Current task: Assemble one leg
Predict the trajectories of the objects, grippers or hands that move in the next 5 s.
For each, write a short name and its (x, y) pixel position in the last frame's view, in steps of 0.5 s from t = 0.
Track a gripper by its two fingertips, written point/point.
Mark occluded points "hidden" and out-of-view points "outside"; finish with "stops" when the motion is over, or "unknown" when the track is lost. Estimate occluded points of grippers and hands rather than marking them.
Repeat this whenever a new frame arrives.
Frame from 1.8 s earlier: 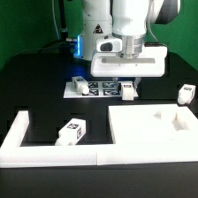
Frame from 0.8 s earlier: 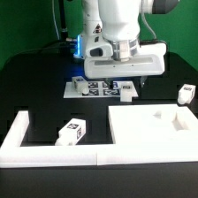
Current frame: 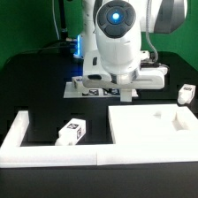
white table leg with tags: (126, 92) (126, 92) (126, 92) (127, 91) (128, 82) (130, 72) (139, 72) (152, 75) (161, 79) (164, 81) (166, 84)
gripper: (112, 92)/(136, 92) (112, 94)/(136, 95) (116, 93)/(140, 95) (123, 94)/(133, 94) (125, 76)/(137, 76) (124, 76)/(135, 76) (123, 62)/(137, 60) (137, 68)/(151, 68) (159, 67)/(174, 66) (160, 72)/(175, 71) (159, 73)/(175, 73)

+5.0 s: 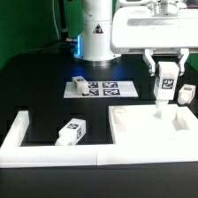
white table leg with tags: (166, 84) (180, 100) (188, 109) (190, 113) (190, 117) (188, 118) (187, 118) (187, 118) (187, 118) (187, 118) (185, 118)
gripper: (159, 73)/(175, 73) (175, 92)/(191, 92) (182, 100)/(196, 100) (184, 103)/outside (184, 107)/outside (181, 107)/outside (173, 107)/outside (172, 107)/outside (170, 108)/outside (175, 108)/(196, 108) (180, 107)/(195, 110)

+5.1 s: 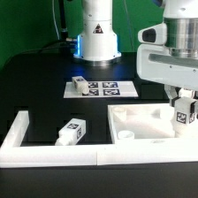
white table leg with tags: (185, 118) (187, 120) (188, 120) (188, 120) (185, 120) (180, 120) (182, 120) (187, 121) stops
gripper: (179, 107)/(193, 111) (186, 107)/(194, 114) (176, 110)/outside (178, 110)/outside (161, 112)/(196, 112) (170, 112)/(187, 113) (180, 112)/(195, 116) (185, 112)/(191, 118) (186, 110)/(194, 120) (179, 111)/outside (175, 113)/outside

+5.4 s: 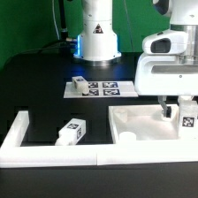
gripper: (173, 116)/outside (170, 118)/outside (178, 116)/(194, 119) (179, 115)/(187, 120) (180, 113)/(191, 121) (174, 114)/outside (171, 116)/outside (170, 118)/outside (179, 117)/(195, 119) (179, 114)/(192, 118) (184, 114)/(188, 120)

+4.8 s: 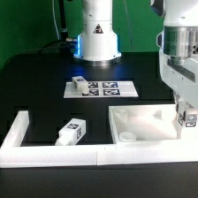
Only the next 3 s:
white table leg with tags: (187, 122) (188, 122) (188, 122) (188, 122) (185, 121) (181, 121) (177, 121)
white square tabletop: (155, 126) (155, 126) (155, 126) (155, 126) (154, 126) (151, 125) (149, 123)
gripper: (182, 114)/(189, 119) (185, 114)/(187, 120) (180, 112)/outside (176, 113)/outside (171, 119)/outside (177, 119)/(193, 121) (171, 119)/(186, 122)

